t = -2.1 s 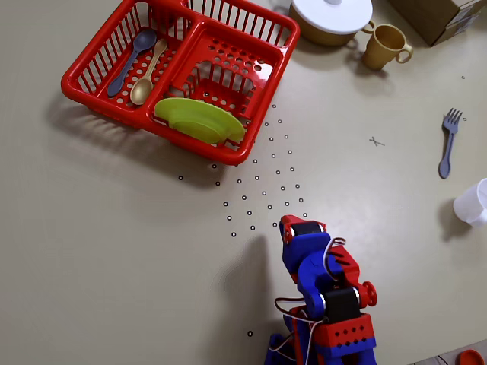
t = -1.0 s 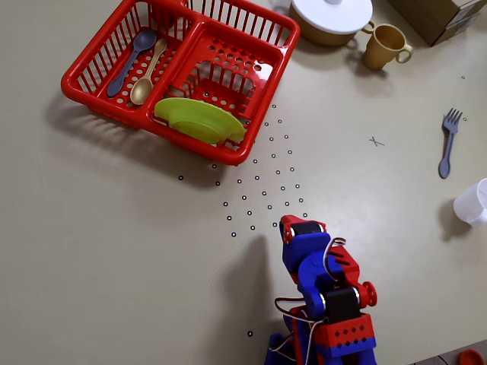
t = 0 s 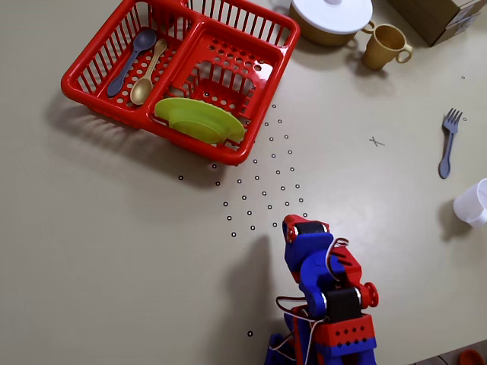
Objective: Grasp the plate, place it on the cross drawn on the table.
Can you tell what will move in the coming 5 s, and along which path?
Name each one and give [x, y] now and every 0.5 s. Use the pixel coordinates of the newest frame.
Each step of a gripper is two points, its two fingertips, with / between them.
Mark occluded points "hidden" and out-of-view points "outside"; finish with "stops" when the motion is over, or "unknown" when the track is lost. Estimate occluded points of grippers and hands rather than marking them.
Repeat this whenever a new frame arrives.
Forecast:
green plate: [199, 121] [199, 121] [199, 121] [199, 121] [199, 121] [199, 121] [199, 122] [197, 125] [193, 131] stops
red dish rack: [185, 67] [185, 67] [185, 67] [185, 67] [185, 67] [185, 67] [185, 67] [179, 67] [164, 71] [166, 76] [170, 76]
red and blue gripper: [288, 217]/[285, 223] [286, 179]/[283, 200] [285, 141]/[281, 177] [269, 117]/[264, 157] [243, 107]/[238, 143] [219, 106]/[217, 137] [207, 109]/[206, 136] [205, 114]/[203, 133] [203, 121]/[201, 132] [200, 122]/[198, 132] [198, 118]/[197, 128]

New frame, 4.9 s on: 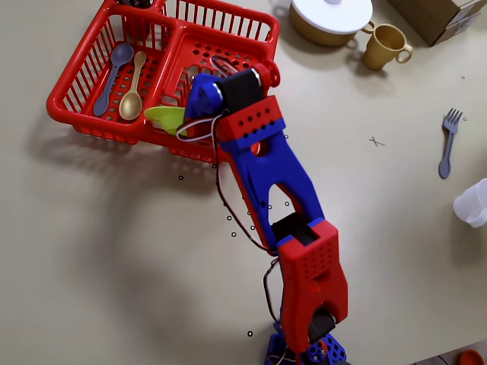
green plate: [191, 124] [193, 141] [196, 96] [277, 69] [361, 77] [378, 102] [395, 126] [384, 137] [376, 142] [377, 141] [378, 122]
red dish rack: [169, 74] [174, 87] [175, 91] stops
red and blue gripper: [198, 115]/[196, 125] [199, 132]/[198, 141] [202, 87]/[200, 97] [283, 60]/[282, 70] [366, 69]/[364, 78] [379, 95]/[378, 105] [393, 122]/[391, 131] [384, 133]/[382, 141] [378, 138]/[377, 148] [379, 129]/[376, 148] [378, 141]/[375, 158]

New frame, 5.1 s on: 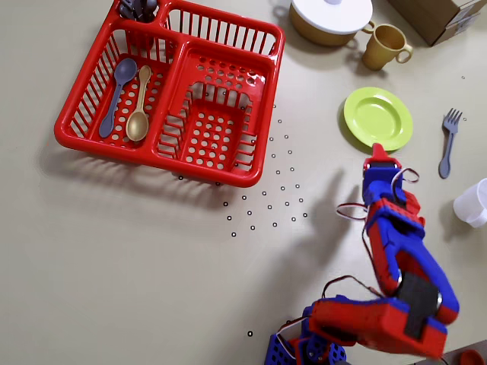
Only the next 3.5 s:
red and blue gripper: [377, 144]/[374, 160] [324, 157]/[323, 167] [310, 173]/[307, 181] [295, 188]/[292, 195] [287, 212]/[284, 218] [284, 217]/[281, 222] stops

